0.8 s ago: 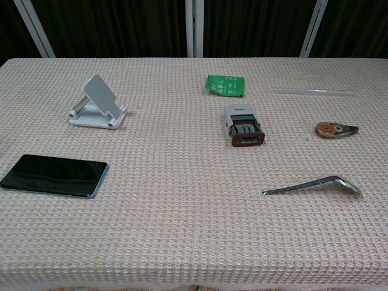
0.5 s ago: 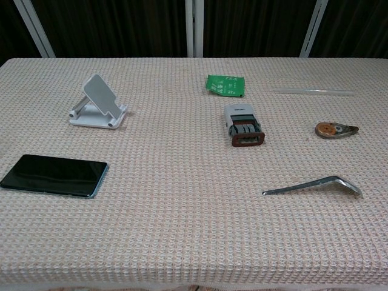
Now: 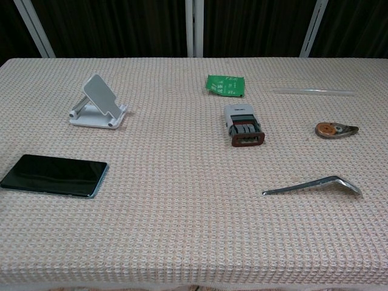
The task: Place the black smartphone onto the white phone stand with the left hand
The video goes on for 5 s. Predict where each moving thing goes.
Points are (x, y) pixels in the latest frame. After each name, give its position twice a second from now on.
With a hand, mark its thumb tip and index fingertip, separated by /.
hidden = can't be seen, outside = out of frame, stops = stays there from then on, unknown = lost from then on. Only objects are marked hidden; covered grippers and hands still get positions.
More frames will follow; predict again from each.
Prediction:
black smartphone: (55, 176) (55, 176) (55, 176) (55, 176) (56, 177) (57, 173) (59, 164) (40, 139) (29, 83) (44, 61) (59, 43)
left robot hand: outside outside (46, 200)/(74, 144) (45, 199)/(72, 155) (38, 199)/(68, 159) (37, 192)/(70, 155) (39, 185)/(69, 146) (18, 161)/(50, 121) (4, 94)/(34, 63) (17, 69)/(54, 44) (42, 58)/(75, 34)

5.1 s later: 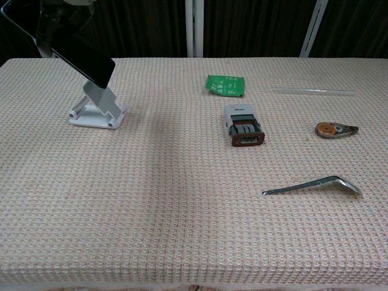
black smartphone: (61, 39) (71, 53) (80, 66) (89, 73) (88, 75) (89, 78) (90, 80) (91, 81) (99, 80) (96, 80) (95, 79)
left robot hand: (47, 56)/(79, 32) (56, 66)/(87, 44) (64, 76)/(95, 55) (74, 84)/(104, 62) (72, 86)/(102, 64) (74, 91)/(104, 68) (73, 93)/(105, 70) (75, 94)/(108, 70) (83, 92)/(138, 69) (78, 94)/(130, 71) (75, 94)/(127, 64)

